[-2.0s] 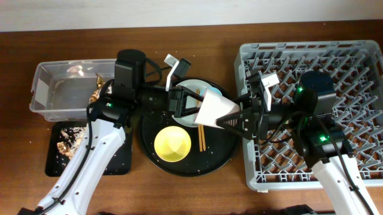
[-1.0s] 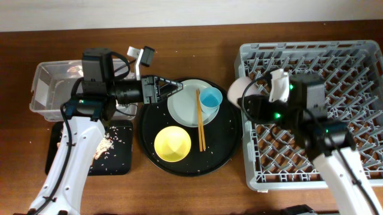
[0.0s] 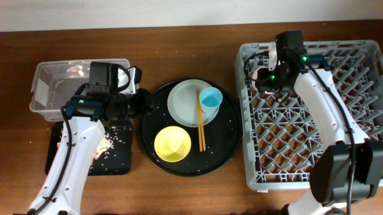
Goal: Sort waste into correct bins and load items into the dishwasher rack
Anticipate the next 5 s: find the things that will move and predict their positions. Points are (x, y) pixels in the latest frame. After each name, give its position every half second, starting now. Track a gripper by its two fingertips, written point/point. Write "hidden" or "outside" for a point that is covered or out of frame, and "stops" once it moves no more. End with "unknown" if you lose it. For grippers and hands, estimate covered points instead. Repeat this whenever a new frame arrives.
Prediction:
pink cup: (262, 81) (261, 87) (260, 90) (260, 90) (260, 90) (260, 90) (260, 90) (260, 90) hidden hidden hidden
blue cup: (210, 100) (210, 100) (210, 100) (210, 100) (210, 100) (210, 97) (203, 86) (192, 79) (202, 88) (207, 93) (209, 95)
robot's left gripper: (153, 104)/(159, 102) (152, 105)/(158, 103) (155, 98)/(162, 96) (191, 92)/(204, 91) (194, 97)/(206, 96) (201, 97)/(201, 97) (193, 75)/(193, 75) (181, 78)/(181, 78) (194, 85)/(194, 85) (196, 87)/(196, 87) (196, 89)/(196, 89)
robot's right gripper: (259, 84)/(272, 84) (255, 88)/(276, 87) (255, 84)/(282, 83) (255, 87)/(285, 87) (255, 88)/(285, 88) (255, 88)/(285, 88) (248, 88)/(275, 85) (234, 97)/(240, 79) (221, 109)/(223, 86) (217, 114)/(214, 88) (218, 113)/(213, 85)

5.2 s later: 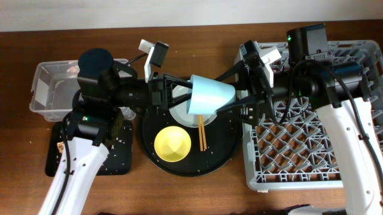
blue cup: (211, 96) (214, 93) (213, 92) (220, 85) hidden (274, 113) (271, 116) (268, 117) (264, 118) (263, 117) hidden
robot's left gripper: (200, 90)/(200, 90) (203, 88)/(203, 88) (192, 78)/(194, 80) (155, 92)/(159, 91) (148, 98)/(153, 97) (148, 100)/(153, 98) (148, 101)/(152, 99) (148, 101)/(152, 99) (147, 99)/(152, 98) (103, 104)/(133, 94) (101, 104)/(132, 94)
robot's right gripper: (218, 112)/(212, 86) (218, 108)/(214, 91) (216, 105)/(215, 90) (246, 95)/(261, 91) (265, 110)/(280, 108) (266, 112)/(282, 111) (261, 119)/(276, 118) (258, 120)/(278, 119) (254, 121)/(280, 119) (212, 117)/(231, 113) (203, 125)/(217, 121)

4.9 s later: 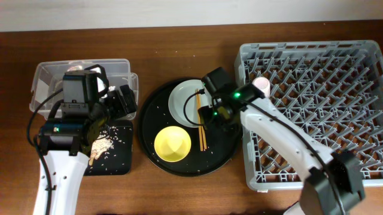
wooden chopstick: (199, 121) (199, 121) (199, 121) (199, 121) (199, 121) (199, 121) (199, 121) (199, 121) (198, 120) (191, 119) (191, 119)
robot's right gripper: (202, 123)/(217, 119) (203, 129)/(217, 126) (204, 133)/(216, 131) (205, 133)/(215, 131) (204, 134)/(215, 132) (203, 135)/(213, 133) (202, 116)/(221, 116) (202, 104)/(211, 104) (200, 110)/(209, 109) (202, 113)/(208, 112) (204, 114)/(208, 114)

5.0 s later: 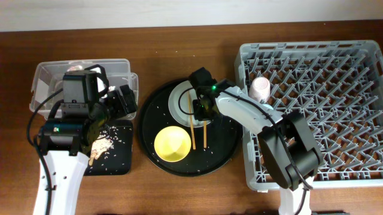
wooden chopstick: (205, 118) (207, 116) (262, 99) (291, 87) (288, 91) hidden hidden (285, 103) stops
wooden chopstick: (191, 119) (191, 119) (191, 119) (191, 119) (191, 119) (191, 119) (191, 119) (191, 119) (191, 119) (191, 119) (226, 96)
robot's right gripper: (204, 114)/(208, 114) (205, 112)/(205, 112) (259, 89)/(260, 89) (289, 83)/(289, 83) (286, 87)/(287, 87) (286, 89)/(293, 88) (245, 94)/(252, 96) (198, 106)/(207, 105) (189, 114)/(199, 112) (189, 119)/(196, 117) (195, 117)/(195, 117)

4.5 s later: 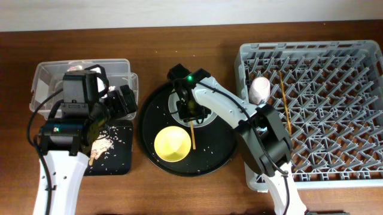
wooden chopstick: (191, 119) (226, 96) (261, 74) (280, 91) (284, 102) (284, 104) hidden (284, 104) stops
pale grey plate: (194, 103) (194, 103) (194, 103) (194, 103) (194, 103) (194, 103) (194, 103) (194, 103) (194, 103) (202, 100) (240, 85)
robot's right gripper: (189, 119)/(196, 117) (195, 117)/(195, 117) (262, 82)/(262, 82) (290, 90)/(290, 90) (283, 93)/(290, 93) (240, 91)/(246, 92) (210, 99)/(225, 100) (213, 96)/(223, 97) (215, 102)/(223, 103) (218, 106)/(219, 106) (218, 95)/(218, 95)

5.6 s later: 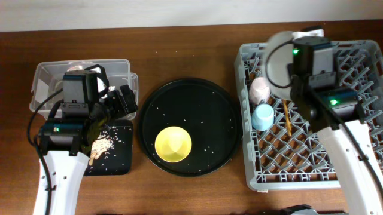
pale grey plate: (285, 66) (304, 84) (294, 81) stops
yellow bowl: (173, 145) (173, 145) (173, 145) (173, 145) (173, 145) (173, 145) (173, 145) (173, 145) (183, 150) (238, 118) (275, 113)
robot's right gripper: (319, 60)/(319, 60) (332, 68)/(332, 68) (312, 64)/(312, 63) (291, 68)/(299, 64) (253, 68)/(265, 63) (170, 141)/(181, 132) (157, 166)/(166, 157) (164, 159)/(164, 158) (171, 162)/(171, 162) (226, 125)/(226, 125) (297, 108)/(297, 108)

